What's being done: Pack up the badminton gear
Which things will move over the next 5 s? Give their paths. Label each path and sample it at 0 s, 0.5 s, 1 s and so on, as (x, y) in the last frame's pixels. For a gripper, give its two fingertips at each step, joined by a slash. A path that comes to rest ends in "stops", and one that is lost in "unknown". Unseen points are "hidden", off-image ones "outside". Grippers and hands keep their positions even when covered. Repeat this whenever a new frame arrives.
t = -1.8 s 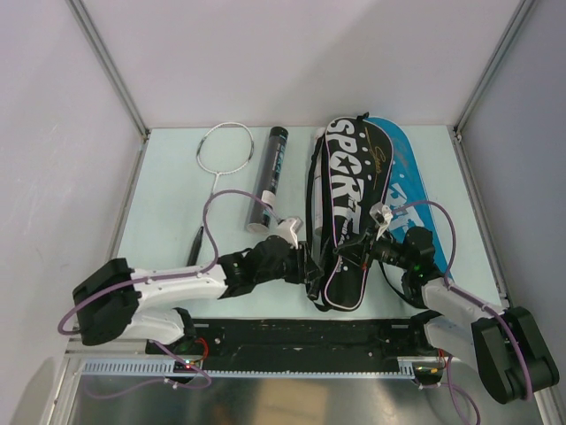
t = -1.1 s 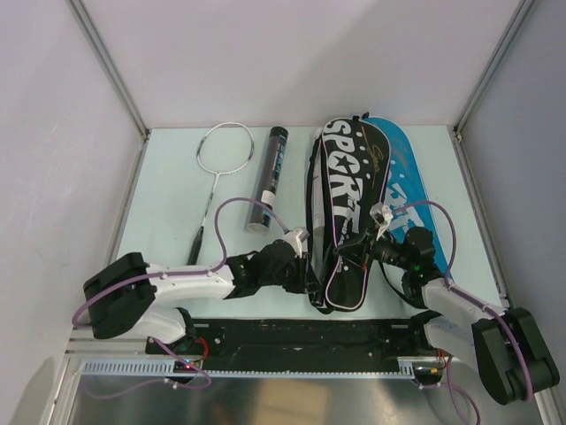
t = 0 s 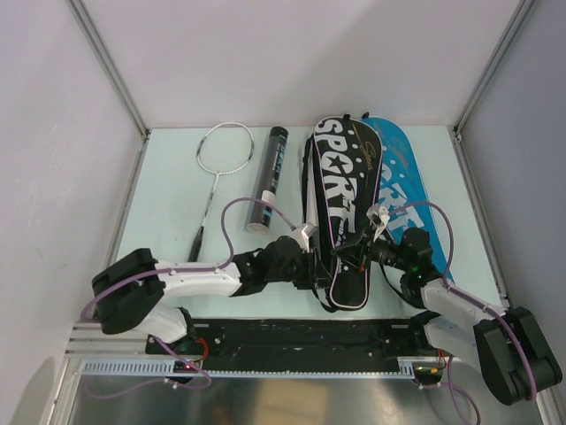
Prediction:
white badminton racket: (215, 184) (215, 184) (215, 184) (215, 184) (215, 184) (215, 184) (212, 186) (204, 189) (196, 193) (186, 196) (196, 200)
white tube: (317, 182) (312, 183) (307, 183) stops
robot's left gripper: (331, 283)/(335, 283) (341, 284)/(345, 283) (347, 278)/(351, 278) (347, 268)/(359, 269) (347, 264)/(357, 264) (309, 232)/(323, 233) (202, 221)/(222, 216) (186, 243)/(204, 237) (195, 244)/(201, 242) (194, 245)/(198, 243) (198, 248)/(202, 245)
robot's right gripper: (332, 249)/(332, 249) (332, 249)/(332, 249) (338, 241)/(338, 241) (348, 234)/(348, 234) (350, 234)/(350, 234) stops

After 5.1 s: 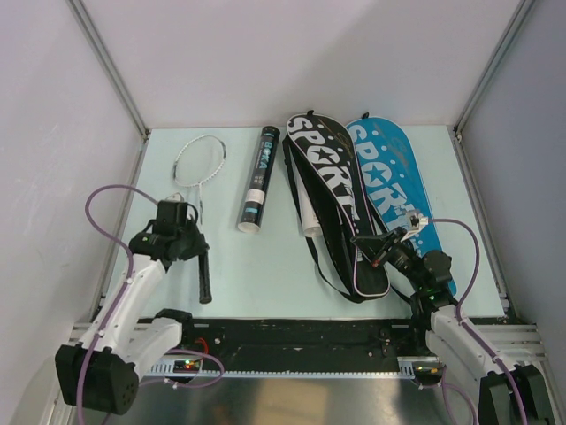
white badminton racket: (201, 202) (217, 205) (235, 211) (239, 210) (251, 211) (278, 218) (315, 219) (338, 203) (342, 205) stops
black racket bag: (335, 200) (335, 200) (335, 200) (335, 200) (337, 199) (342, 198) (349, 200) (353, 202) stops
robot's left gripper: (201, 249)/(205, 247) (207, 243)/(212, 242) (221, 254)/(226, 254) (221, 252)/(226, 252) (230, 254)/(235, 255) (250, 264)/(255, 265) (294, 258)/(299, 260) (328, 237)/(333, 238) (328, 235)/(334, 236) (335, 242)/(345, 243) (332, 246)/(346, 249)

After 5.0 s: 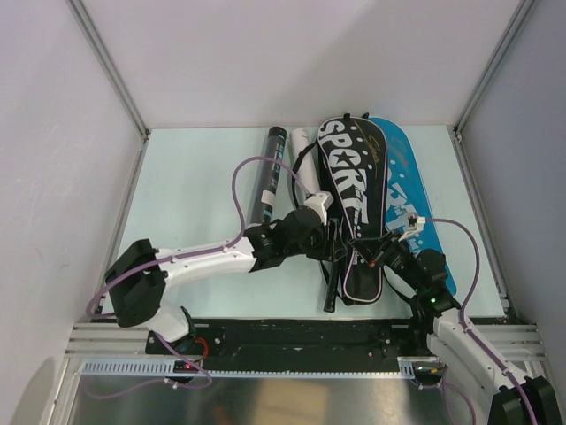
white badminton racket: (345, 207) (345, 208) (348, 205) (354, 204) (356, 203) (357, 204) (357, 205) (357, 207) (357, 208) (357, 208) (352, 202)
black racket bag: (353, 203) (353, 204) (359, 205) (358, 206) stops
robot's left gripper: (331, 248)/(346, 251) (326, 262)/(340, 265) (332, 258)/(333, 258) (337, 245)/(339, 244) (343, 244)/(350, 243) (336, 239)/(351, 239) (315, 228)/(328, 228) (316, 247)/(328, 243) (329, 251)/(341, 245) (342, 244)/(342, 244) (345, 221)/(345, 221)
robot's right gripper: (350, 239)/(350, 239) (350, 240)/(350, 240) (349, 243)/(349, 243) (348, 245)/(348, 245) (348, 243)/(348, 243) (351, 239)/(351, 239) (354, 239)/(354, 239) (355, 241)/(355, 241) (354, 242)/(354, 242) (355, 243)/(355, 243) (365, 240)/(365, 240)

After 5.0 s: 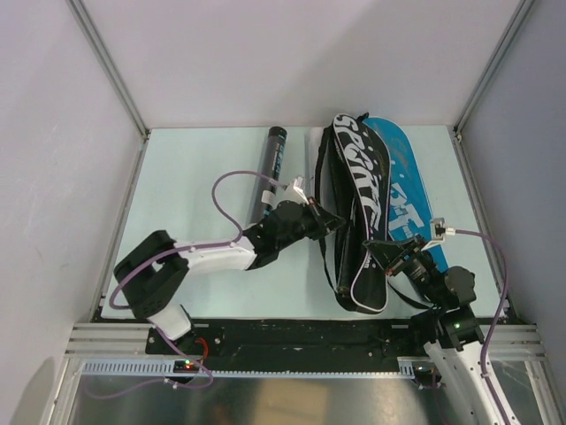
white badminton racket: (352, 202) (334, 193) (327, 189) (325, 188) (317, 196) (316, 200) (320, 201) (324, 202) (324, 203) (332, 207) (330, 207)
black shuttlecock tube: (268, 180) (265, 179) (258, 178) (242, 178) (230, 177) (219, 177) (206, 176) (193, 175) (186, 174) (191, 175) (199, 176)
white tube: (320, 181) (305, 182) (295, 184) (282, 186) (285, 186) (287, 186) (285, 186) (284, 187) (282, 187) (288, 186) (288, 186)
black racket bag: (357, 210) (341, 209) (337, 208) (335, 207) (328, 213) (327, 214) (331, 215) stops
robot's left gripper: (344, 220)/(344, 220) (334, 218)/(334, 218) (328, 219)/(328, 219) (331, 210)/(331, 210) (329, 226)/(329, 226) (327, 222)/(327, 222) (325, 226)/(325, 226) (324, 228)/(324, 228) (329, 227)/(329, 227) (337, 229)/(337, 229) (335, 233)/(335, 233)
robot's right gripper: (366, 240)/(366, 240) (366, 244)/(366, 244) (363, 245)/(363, 245) (365, 245)/(365, 245) (367, 241)/(367, 241) (381, 232)/(381, 232) (378, 237)/(378, 237) (374, 250)/(374, 250) (371, 248)/(371, 248) (354, 260)/(354, 260) (346, 269)/(346, 269)

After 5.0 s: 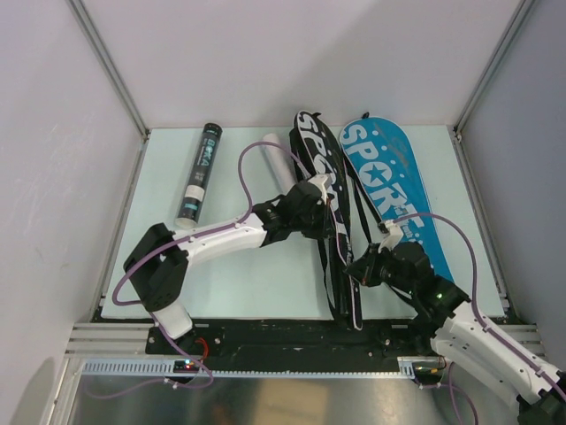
white badminton racket: (330, 207) (333, 208) (333, 209) (330, 212) (330, 211) (333, 211) (338, 214) (344, 217) (347, 218) stops
black racket bag: (331, 217) (333, 218) (333, 219) (332, 221) (332, 221) (335, 222) (341, 225) (347, 228) (351, 228) stops
robot's left gripper: (335, 233)/(335, 233) (335, 234)/(335, 234) (335, 234)/(335, 234) (333, 236)/(333, 236) (334, 235)/(334, 235) (322, 206)/(335, 206) (285, 165)/(301, 167) (268, 163)/(281, 164) (287, 163)/(299, 165) (293, 168)/(305, 169) (285, 160)/(285, 160)
robot's right gripper: (345, 269)/(345, 269) (354, 268)/(354, 268) (353, 267)/(354, 267) (334, 263)/(357, 256) (329, 267)/(352, 256) (352, 255)/(352, 255) (358, 259)/(358, 259) (363, 262)/(363, 262) (368, 264)/(368, 264) stops

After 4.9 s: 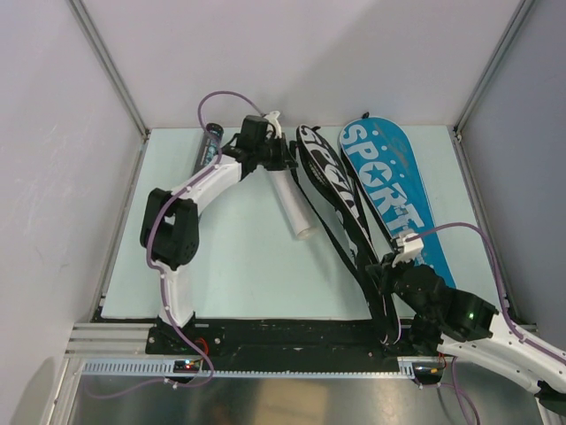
white badminton racket: (348, 220) (348, 221) (342, 223) (345, 223) (349, 222) (352, 224) (352, 228) (352, 228) (349, 230) (346, 233) (344, 236)
black racket bag: (351, 230) (350, 231) (347, 233) (350, 235) (355, 237) (356, 243) (357, 246) (357, 246) (355, 248) (352, 251) (350, 252)
robot's left gripper: (293, 164)/(293, 164) (278, 160)/(283, 159) (260, 150)/(272, 150) (279, 155)/(290, 158) (259, 153)/(269, 153) (274, 140)/(281, 141) (293, 149)/(298, 152) (301, 152)/(307, 156) (326, 172)/(329, 175) (350, 126)/(353, 130) (330, 147)/(337, 143)

